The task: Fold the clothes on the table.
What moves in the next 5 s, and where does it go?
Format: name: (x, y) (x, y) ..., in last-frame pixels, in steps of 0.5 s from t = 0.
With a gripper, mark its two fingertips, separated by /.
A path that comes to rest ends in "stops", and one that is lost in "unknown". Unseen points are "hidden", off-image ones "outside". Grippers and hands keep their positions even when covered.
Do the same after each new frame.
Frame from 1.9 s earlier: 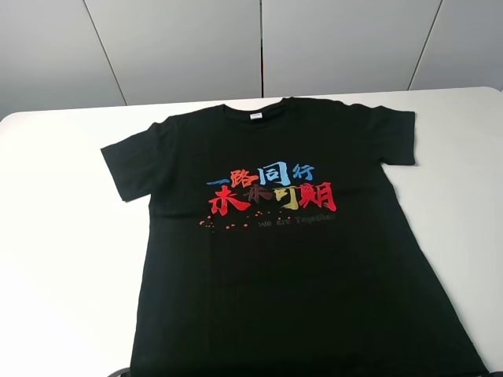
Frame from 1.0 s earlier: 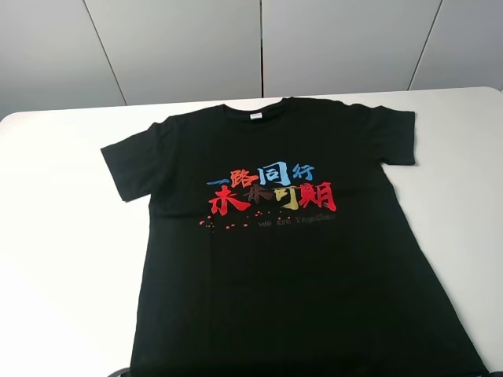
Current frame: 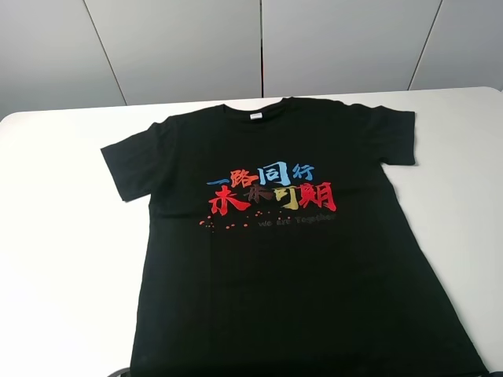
left gripper: outside outside outside outside (56, 133)/(57, 120) (125, 168)/(126, 146) (140, 215)/(149, 199) (146, 203)/(157, 191) (150, 209)/(161, 198) (153, 222)/(163, 212) (156, 223)/(166, 214)
right gripper: outside outside outside outside (455, 132)/(462, 136) (418, 181)/(432, 179) (400, 203)/(422, 196) (387, 203)/(408, 200) (385, 203)/(406, 200) stops

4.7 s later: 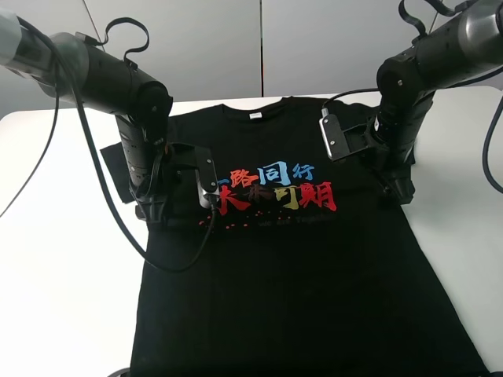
black printed T-shirt: (283, 238) (283, 238) (283, 238) (283, 238) (283, 238) (283, 239) (280, 237) (267, 188) (250, 117) (245, 129) (258, 63)
left gripper: (154, 228)/(164, 218) (157, 220)/(167, 211) (158, 218)/(168, 210) (157, 227)/(166, 220) (157, 227)/(164, 221) (155, 226)/(161, 223) (155, 221)/(159, 220) (151, 164)/(155, 162) (133, 86)/(137, 83) (110, 106)/(115, 104) (107, 20)/(113, 17)
right gripper: (384, 206)/(405, 203) (384, 206)/(405, 203) (384, 206)/(405, 203) (386, 206)/(405, 203) (389, 206)/(404, 204) (395, 207)/(404, 205) (397, 203)/(402, 201) (383, 152)/(387, 151) (364, 83)/(369, 83) (367, 99)/(372, 100) (380, 41)/(384, 42)

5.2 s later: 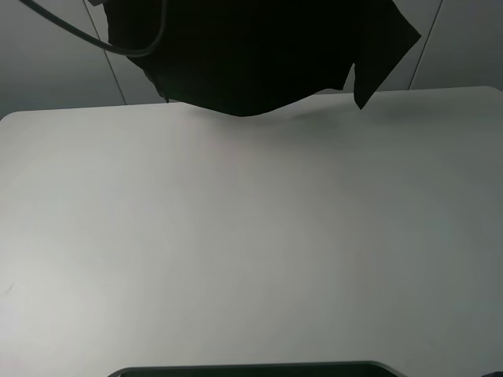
black printed T-shirt: (255, 38) (255, 155) (254, 161) (253, 166) (257, 170) (256, 172) (252, 173) stops
left gripper: (98, 6)/(105, 3) (131, 127)/(137, 123) (121, 149)/(127, 147) (110, 172)/(116, 170) (131, 174)/(136, 173) (133, 177)/(138, 175) (130, 182)/(135, 178) (124, 165)/(131, 153) (120, 156)/(125, 139) (126, 151)/(130, 133) (127, 150)/(131, 132)
right gripper: outside (367, 103)/(372, 103) (360, 125)/(366, 125) (354, 148)/(359, 148) (351, 174)/(356, 174) (341, 160)/(348, 161) (320, 121)/(335, 121) (342, 113)/(362, 114) (357, 140)/(394, 132) (359, 143)/(396, 140) (354, 151)/(389, 152)

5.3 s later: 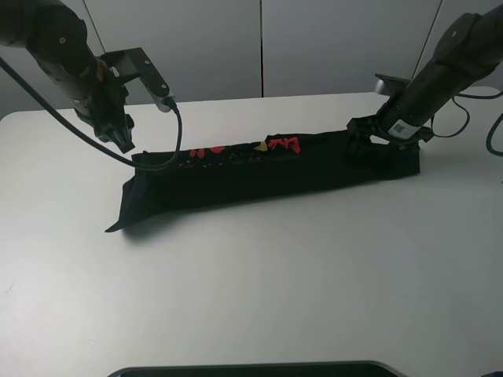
black printed T-shirt: (251, 173) (259, 173) (290, 169) (332, 155) (291, 163) (274, 172) (271, 174) stops
left gripper: (127, 150)/(131, 132) (130, 148)/(133, 130) (130, 148)/(133, 130) (130, 148)/(134, 130) (130, 150)/(134, 132) (130, 150)/(134, 132) (128, 144)/(131, 125) (102, 93)/(104, 67) outside outside outside
right gripper: (351, 159)/(385, 161) (366, 163)/(376, 164) (392, 150)/(398, 151) (386, 102)/(392, 105) (267, 150)/(271, 152) (238, 171)/(243, 172) (201, 166)/(232, 174) (201, 179)/(233, 189) (187, 120)/(223, 128) (245, 44)/(254, 53) outside

